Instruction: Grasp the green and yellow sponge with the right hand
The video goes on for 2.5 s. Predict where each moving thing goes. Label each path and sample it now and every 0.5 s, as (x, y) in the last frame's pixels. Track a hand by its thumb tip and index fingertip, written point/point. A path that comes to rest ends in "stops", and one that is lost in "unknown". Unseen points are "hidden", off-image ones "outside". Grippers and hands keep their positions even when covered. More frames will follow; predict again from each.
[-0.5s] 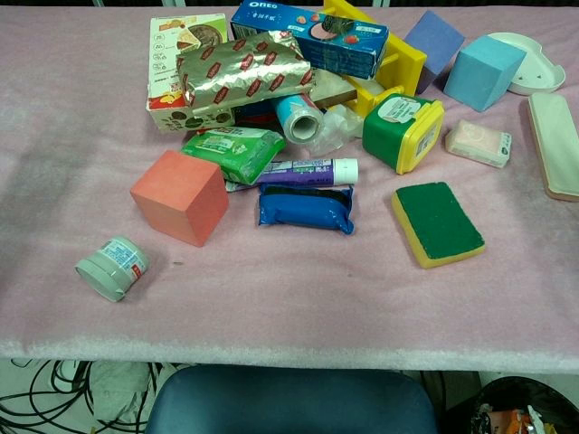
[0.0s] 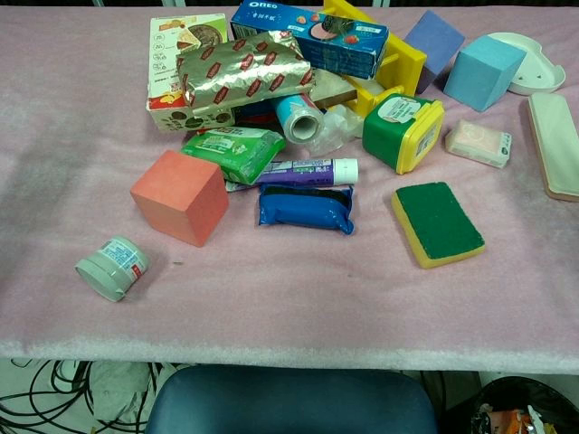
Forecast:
green and yellow sponge: (438, 224) (438, 224) (438, 224) (438, 224) (438, 223) (451, 229)
right robot hand: outside outside (523, 262)/(463, 127) (450, 254)/(396, 137) (428, 262)/(376, 155) (425, 264)/(425, 227)

